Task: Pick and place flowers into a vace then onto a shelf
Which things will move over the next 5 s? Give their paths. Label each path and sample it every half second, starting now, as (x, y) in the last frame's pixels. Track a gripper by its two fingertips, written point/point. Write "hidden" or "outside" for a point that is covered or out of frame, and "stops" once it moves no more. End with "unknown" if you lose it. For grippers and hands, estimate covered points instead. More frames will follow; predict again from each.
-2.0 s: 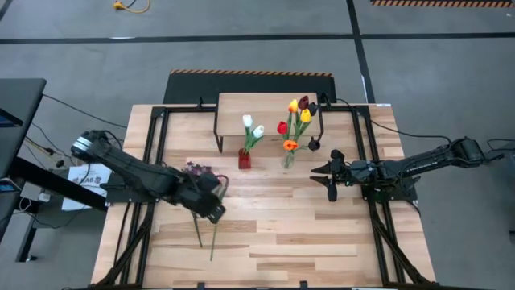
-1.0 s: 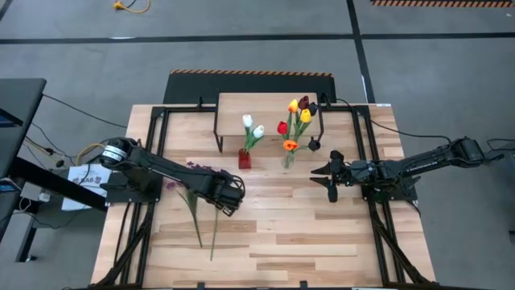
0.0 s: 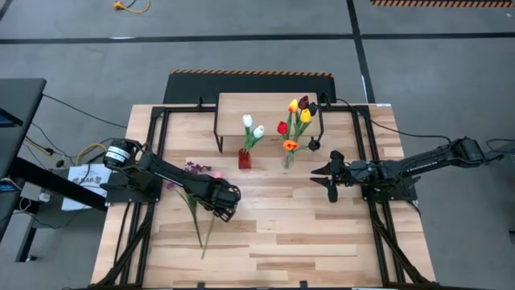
pink tulip: (214, 213) (213, 211) (211, 209) (231, 214) (249, 220) (244, 222) (239, 207) (229, 163) (228, 142) (231, 135) (233, 133)
robot's left gripper: (212, 206)/(218, 210) (213, 205)/(218, 209) (215, 206)/(216, 206) (235, 213)/(235, 214) (261, 212)/(261, 212) (261, 233)/(261, 234) (250, 207)/(250, 207) (236, 150)/(236, 150) (235, 135)/(235, 135) (235, 133)/(235, 133) (238, 130)/(239, 131)

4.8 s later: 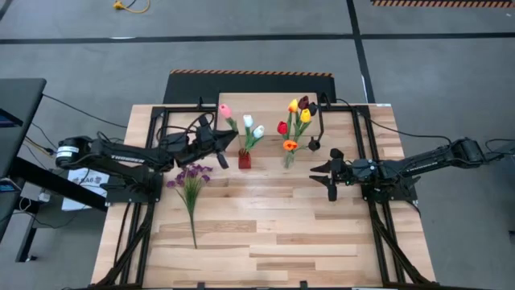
pink tulip: (233, 130) (232, 137) (231, 143) (230, 148) (229, 152) stops
robot's left gripper: (238, 131)/(238, 131) (238, 132)/(240, 135) (235, 137)/(240, 145) (223, 144)/(230, 154) (197, 138)/(206, 146) (172, 151)/(183, 156) (178, 183)/(189, 186) (184, 203)/(194, 205) (189, 207)/(199, 208) stops

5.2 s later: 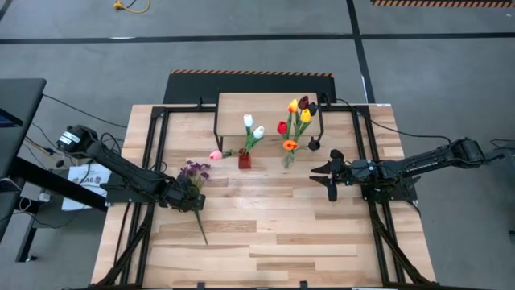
purple flower bunch: (193, 193) (196, 197) (188, 175) (180, 153) (172, 131) (177, 113) (182, 95) (208, 109) (236, 135) (236, 155) (243, 203)
robot's left gripper: (189, 207)/(195, 208) (192, 208)/(194, 208) (187, 205)/(188, 205) (178, 184)/(179, 184) (176, 149)/(176, 149) (182, 134)/(182, 134) (189, 119)/(189, 119) (209, 127)/(209, 127) (232, 144)/(232, 144) (235, 157)/(235, 157) (244, 190)/(244, 190)

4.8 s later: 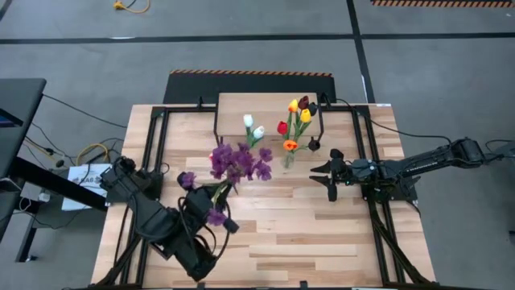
purple flower bunch: (229, 181) (265, 235) (264, 252) (240, 249) (218, 243) (196, 233) (173, 197) (149, 154) (172, 129) (205, 107) (215, 102)
robot's left gripper: (233, 174)/(233, 175) (272, 231)/(273, 232) (279, 247)/(279, 247) (242, 246)/(242, 246) (250, 240)/(250, 240) (221, 231)/(221, 231) (192, 185)/(192, 185) (179, 146)/(179, 147) (206, 98)/(206, 99) (228, 105)/(228, 105) (228, 116)/(228, 116)
robot's right gripper: (310, 176)/(311, 171) (310, 176)/(310, 171) (310, 176)/(310, 171) (310, 176)/(310, 171) (310, 176)/(310, 170) (310, 176)/(310, 170) (310, 174)/(310, 168) (309, 173)/(310, 168) (308, 172)/(309, 166) (308, 172)/(309, 166) (309, 161)/(311, 155)

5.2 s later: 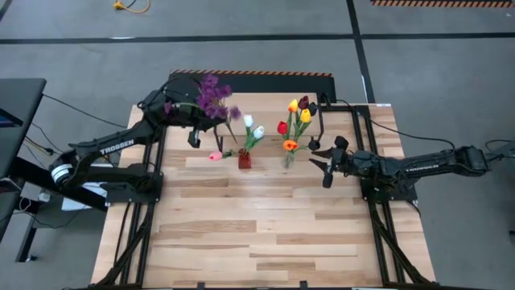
purple flower bunch: (212, 104) (217, 111) (225, 116) (227, 119) (232, 119) (235, 120) (234, 120) (245, 125) (247, 128) stops
robot's left gripper: (225, 118)/(225, 118) (229, 122)/(229, 122) (231, 124)/(231, 124) (233, 128)/(233, 128) (237, 129)/(237, 129) (238, 132)/(238, 132) (238, 129)/(238, 131) (236, 128)/(238, 136) (228, 127)/(230, 136) (211, 128)/(213, 137) (205, 140)/(204, 151)

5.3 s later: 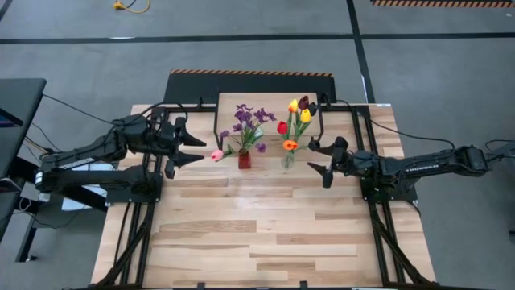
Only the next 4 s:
robot's right gripper: (308, 162)/(313, 149) (305, 162)/(311, 150) (297, 163)/(303, 150) (290, 158)/(297, 146) (287, 154)/(295, 143) stops

